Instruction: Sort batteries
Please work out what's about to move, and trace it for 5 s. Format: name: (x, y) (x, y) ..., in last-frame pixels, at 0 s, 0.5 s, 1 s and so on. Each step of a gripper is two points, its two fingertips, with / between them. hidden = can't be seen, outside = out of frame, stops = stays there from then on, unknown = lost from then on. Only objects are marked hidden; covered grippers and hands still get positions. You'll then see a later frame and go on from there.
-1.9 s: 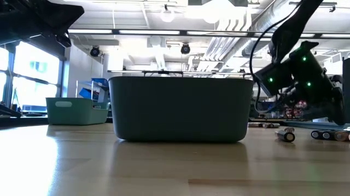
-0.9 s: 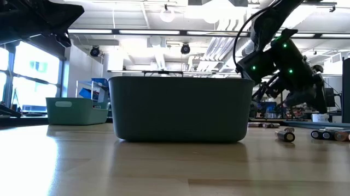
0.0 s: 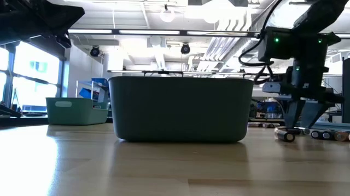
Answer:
black and copper battery: (300, 131) (302, 131) (246, 73) (183, 73) hidden hidden hidden hidden hidden hidden hidden
black and copper battery: (287, 131) (281, 130) (275, 130) stops
black and copper battery: (323, 132) (320, 132) (328, 132) (331, 132) (334, 132) stops
robot's right gripper: (290, 131)/(304, 132) (302, 136)/(307, 136) (234, 69)/(235, 69) (175, 76)/(175, 77) (183, 121)/(183, 122) (172, 106)/(172, 110) (204, 52)/(202, 55) (300, 89)/(304, 90) (294, 124)/(296, 122) (339, 122)/(343, 122) (349, 138)/outside

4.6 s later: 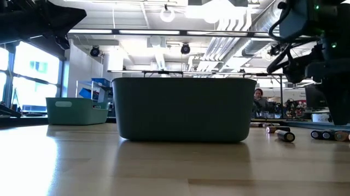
black and copper battery: (334, 132) (335, 132) (291, 103) (208, 78) hidden hidden hidden hidden hidden hidden hidden
black and copper battery: (317, 134) (317, 134) (317, 134) (317, 134) (317, 134) (317, 134) (317, 134) (317, 134) (305, 134) (290, 133) (275, 132)
black and copper battery: (328, 135) (328, 135) (328, 135) (328, 135) (328, 135) (328, 135) (328, 135) (328, 135) (321, 135) (312, 134) (303, 134)
copper-topped battery: (340, 136) (340, 136) (340, 136) (340, 136) (340, 136) (340, 136) (340, 136) (340, 136) (334, 135) (328, 135) (322, 135)
black and copper battery: (348, 136) (348, 136) (348, 136) (348, 136) (348, 136) (348, 136) (348, 136) (348, 136) (346, 135) (343, 135) (341, 135)
robot's right gripper: (341, 126)/(345, 125) (349, 139)/outside (299, 110)/(300, 110) (191, 54)/(191, 55) (191, 123)/(191, 123) (192, 121)/(191, 122) (214, 59)/(212, 60) (346, 83)/(339, 82) outside outside outside

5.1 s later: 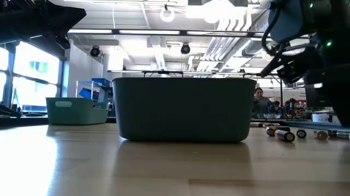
large green bin: (184, 109) (184, 109) (184, 109) (184, 109) (189, 109) (195, 110) stops
black and copper battery: (278, 130) (278, 130) (278, 130) (278, 130) (278, 130) (278, 130) (278, 130) (278, 130) (278, 130) (277, 130) (245, 98)
black and copper battery: (272, 132) (248, 131) hidden hidden hidden hidden hidden hidden hidden hidden hidden
black and copper battery: (301, 133) (287, 133) (276, 132) (264, 132) (260, 131) stops
copper-topped battery: (320, 135) (308, 134) (306, 134) (312, 134) stops
black and copper battery: (340, 134) (339, 134) (267, 81) (184, 45) hidden hidden hidden hidden hidden hidden hidden
robot's left gripper: (85, 13)/(85, 12) (86, 13)/(85, 13) (86, 13)/(86, 13) (86, 13)/(86, 13) (86, 13)/(86, 13) (86, 13)/(86, 13) (86, 14)/(86, 14) (86, 15)/(86, 15) (85, 10)/(85, 10) (85, 10)/(85, 10) (87, 20)/(87, 20)
robot's right gripper: (349, 127)/outside outside (250, 64)/(250, 64) (194, 94)/(194, 95) (212, 118)/(212, 119) (218, 117)/(215, 117) (223, 57)/(220, 58) (272, 85)/(272, 86) (274, 119)/(275, 118) (280, 135)/(279, 134) (241, 107)/(242, 107)

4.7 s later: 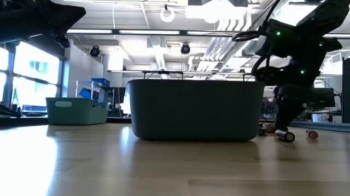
black and copper battery: (276, 130) (225, 77) hidden (121, 1) (111, 6) (107, 9) (109, 9) (110, 11) (110, 15) stops
robot's left gripper: (85, 11)/(85, 11) (88, 22)/(88, 22) (93, 14)/(91, 12) (102, 14)/(92, 3) (111, 10)/outside (120, 10)/(111, 0) (116, 4)/outside (116, 4)/outside (116, 5)/outside (115, 6)/outside (113, 4)/(112, 2)
robot's right gripper: (274, 134)/(274, 134) (221, 75)/(222, 75) (176, 1)/(176, 2) outside (104, 6)/(105, 7) (104, 7)/(105, 7) (105, 6)/(106, 7) (105, 7)/(106, 8) (107, 11)/(108, 12) (107, 9)/(108, 10) (105, 17)/(110, 21)

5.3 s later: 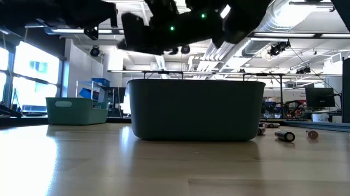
black and copper battery: (114, 16) (116, 26) (107, 60) (92, 89) hidden hidden hidden hidden hidden hidden hidden
robot's left gripper: (116, 10)/(115, 8) (119, 23)/(120, 23) (115, 65)/(115, 65) (94, 103)/(95, 103) (90, 122)/(91, 122) (92, 110)/(96, 111) (102, 76)/(108, 76) (129, 70)/(129, 67) (131, 67)/(129, 63) (132, 65)/(130, 62) (134, 62)/(132, 58)
robot's right gripper: (120, 44)/(130, 46) (169, 48)/(176, 42) (182, 52)/(188, 46) (193, 54)/(200, 48) (194, 54)/(200, 47) (193, 54)/(200, 47) (201, 48)/(206, 41) (267, 49)/(270, 45) (342, 68)/(334, 73) outside outside

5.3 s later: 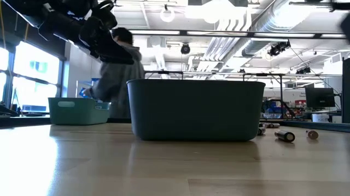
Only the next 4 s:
black and copper battery: hidden hidden (296, 72) (276, 51) hidden hidden hidden hidden (151, 4)
robot's left gripper: (134, 62)/(132, 58) (133, 63)/(132, 59) (134, 62)/(132, 58) (144, 33)/(142, 28) (157, 22)/(153, 15) (157, 8)/outside outside outside (154, 5)/(153, 3)
robot's right gripper: outside outside outside (255, 44)/(256, 45) outside outside outside outside outside

